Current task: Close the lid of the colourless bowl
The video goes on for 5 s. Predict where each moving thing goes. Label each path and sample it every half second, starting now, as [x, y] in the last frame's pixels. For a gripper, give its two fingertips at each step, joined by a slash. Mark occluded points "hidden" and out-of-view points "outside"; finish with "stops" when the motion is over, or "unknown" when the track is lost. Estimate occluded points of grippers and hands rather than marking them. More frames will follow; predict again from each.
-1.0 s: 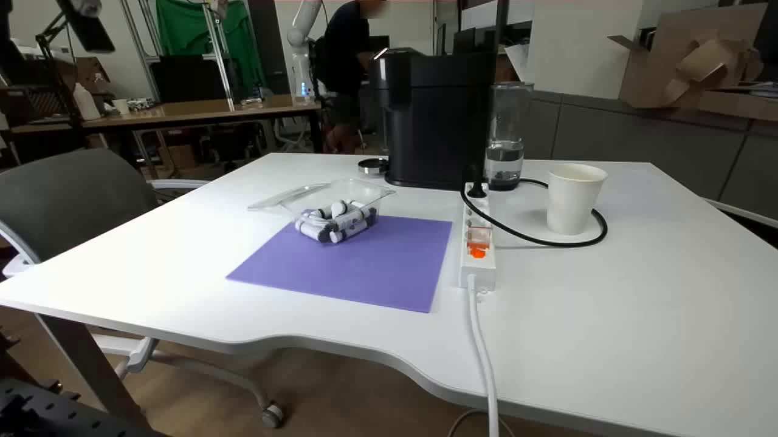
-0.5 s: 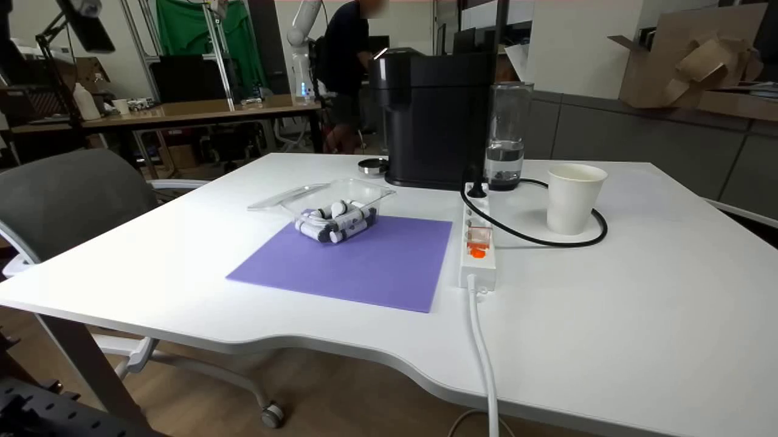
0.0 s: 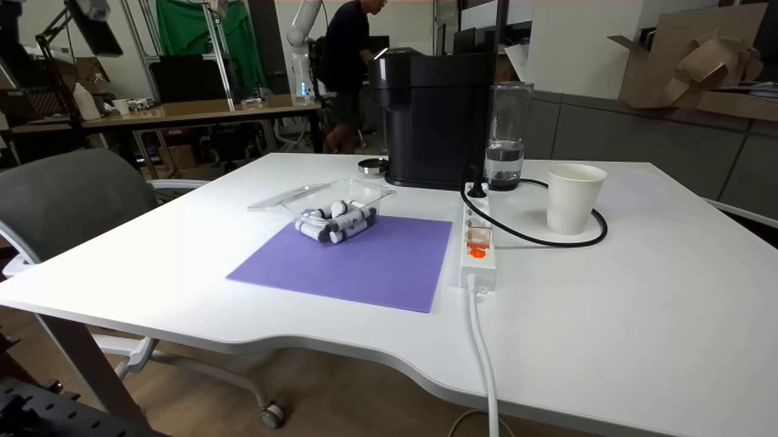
black two-finger gripper: [32, 84]/[113, 55] [171, 143]/[244, 114] [261, 163]/[322, 129] [266, 168]/[319, 130] [269, 186]/[313, 150] [272, 205]/[306, 169] [265, 215]/[297, 180] [258, 224]/[288, 190] [266, 220]/[289, 184] [277, 215]/[295, 177] [281, 204]/[296, 166]

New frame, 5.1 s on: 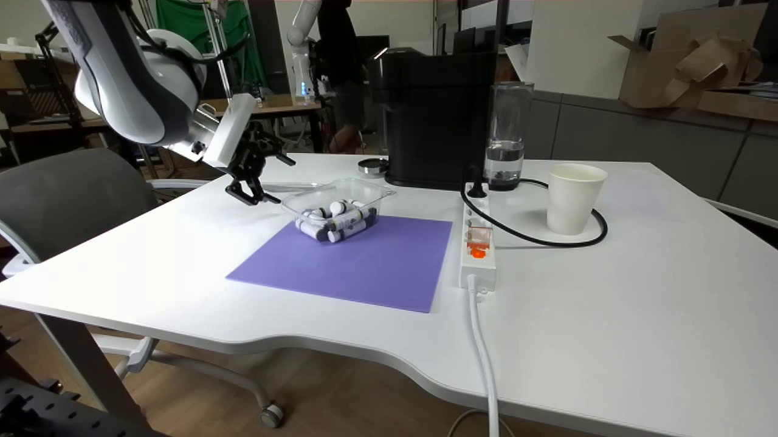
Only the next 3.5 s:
clear plastic hinged lid: [292, 188] [295, 168] [298, 161] [301, 155] [304, 149] [315, 165] [327, 180] [334, 191]
black two-finger gripper: [281, 203]/[295, 164] [275, 183]/[290, 143] [280, 169]/[300, 129] [286, 155]/[311, 116] [292, 141]/[322, 102] [303, 148]/[338, 113] [315, 155]/[353, 125] [322, 160]/[363, 132]

